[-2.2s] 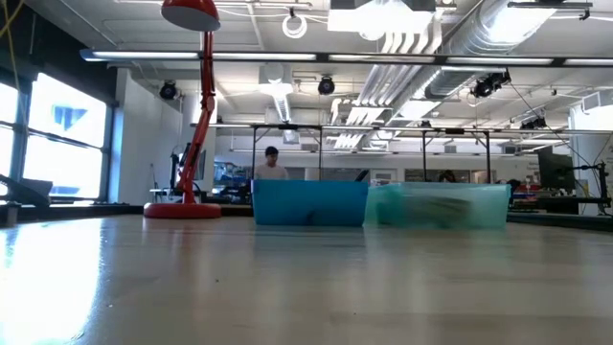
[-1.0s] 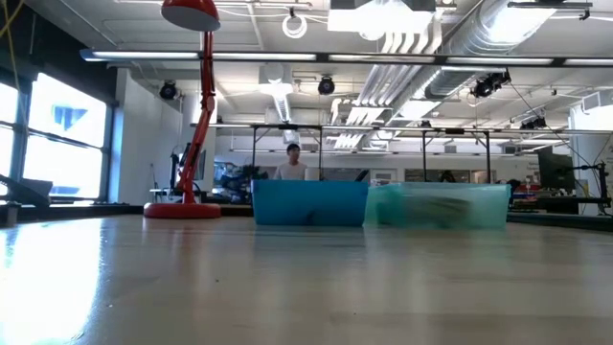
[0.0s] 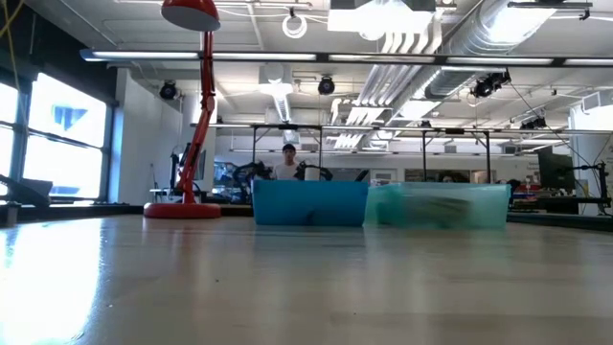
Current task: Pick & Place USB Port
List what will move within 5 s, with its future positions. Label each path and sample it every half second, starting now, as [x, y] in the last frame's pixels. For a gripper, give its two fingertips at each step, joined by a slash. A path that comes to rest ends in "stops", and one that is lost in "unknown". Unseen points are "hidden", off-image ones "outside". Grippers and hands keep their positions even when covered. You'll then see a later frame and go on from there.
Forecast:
robot's left gripper: outside outside outside outside outside outside outside outside outside [375, 74]/[375, 74] [317, 126]/[317, 126]

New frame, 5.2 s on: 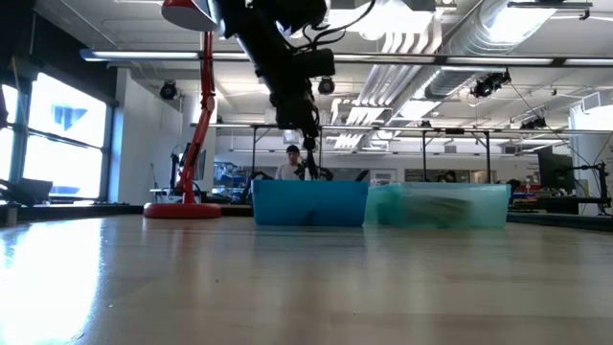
robot's left gripper: [315, 134]/[315, 134] [295, 176]/[295, 176] [288, 190]/[290, 192] [290, 190]/[293, 193] [310, 149]/[312, 153] [309, 48]/[302, 40] outside [6, 83]/outside outside outside outside
robot's right gripper: outside outside outside outside outside outside outside outside outside/[605, 50] outside/[609, 48] outside/[611, 44]

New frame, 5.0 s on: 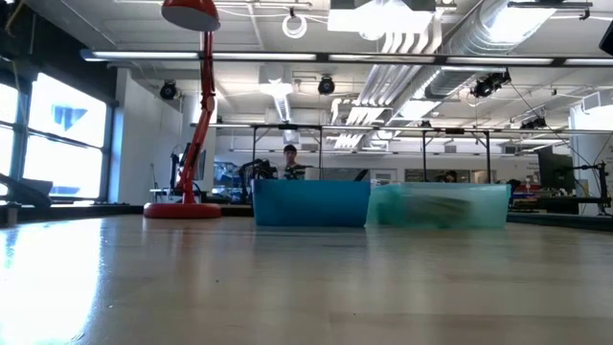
coiled white USB cable: hidden hidden hidden hidden hidden hidden hidden hidden [95, 71] [114, 63] [133, 55]
robot's left gripper: outside outside outside outside outside outside outside [114, 141]/[113, 141] [160, 50]/[158, 49] [160, 29]/[159, 28] outside
robot's right gripper: outside/[611, 44] outside/[611, 44] outside outside outside outside outside/[590, 33] outside/[588, 54] [578, 72]/[532, 74] outside outside

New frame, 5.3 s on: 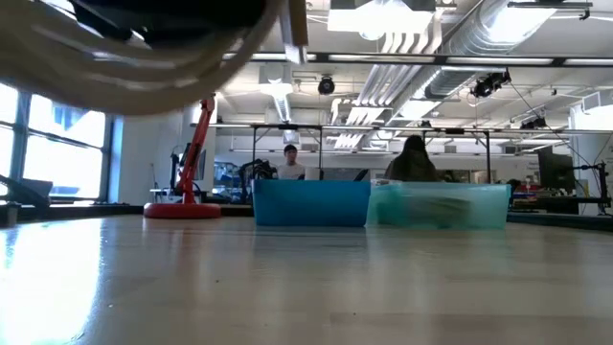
coiled white USB cable: [144, 50] [158, 59] [165, 63] [196, 71] [338, 75] [420, 54] [441, 52] [429, 102] [426, 156] [428, 177] [431, 182]
robot's left gripper: [260, 6]/[259, 4] outside [279, 3]/outside outside outside [278, 1]/outside outside outside outside outside [286, 9]/outside
robot's right gripper: outside outside outside outside outside outside outside [432, 66]/[433, 66] [422, 128]/[422, 128] [425, 163]/[427, 163] [416, 160]/[424, 160]

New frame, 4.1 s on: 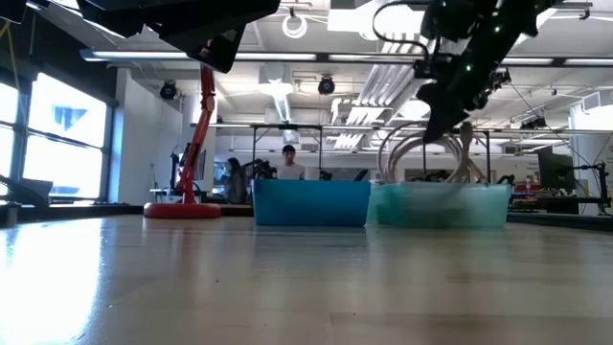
coiled white USB cable: [427, 167] [428, 179] [432, 183] [436, 186] stops
robot's left gripper: outside outside [293, 17]/outside [296, 120]/[293, 122] [278, 5]/[278, 6] outside outside [133, 42]/[133, 42] [119, 74]/[119, 74] [93, 65]/[93, 65] [102, 65]/[102, 65]
robot's right gripper: [424, 139]/[424, 139] [423, 163]/[426, 163] [411, 153]/[419, 155] [376, 87]/[384, 95] outside outside outside outside outside [533, 18]/[533, 18] [505, 40]/[505, 40]

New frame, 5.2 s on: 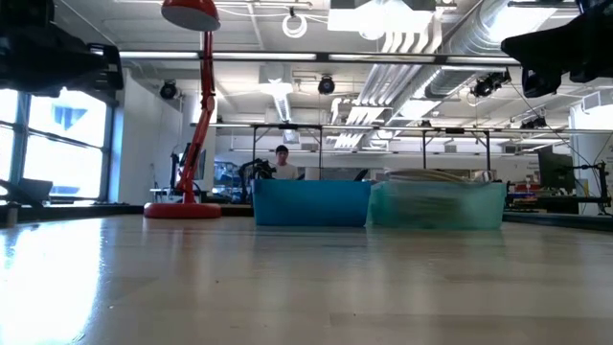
robot's right gripper: [505, 43]/[505, 43] [490, 54]/[490, 54] [480, 66]/[480, 66] [467, 98]/[467, 98] [462, 106]/[462, 106] stops

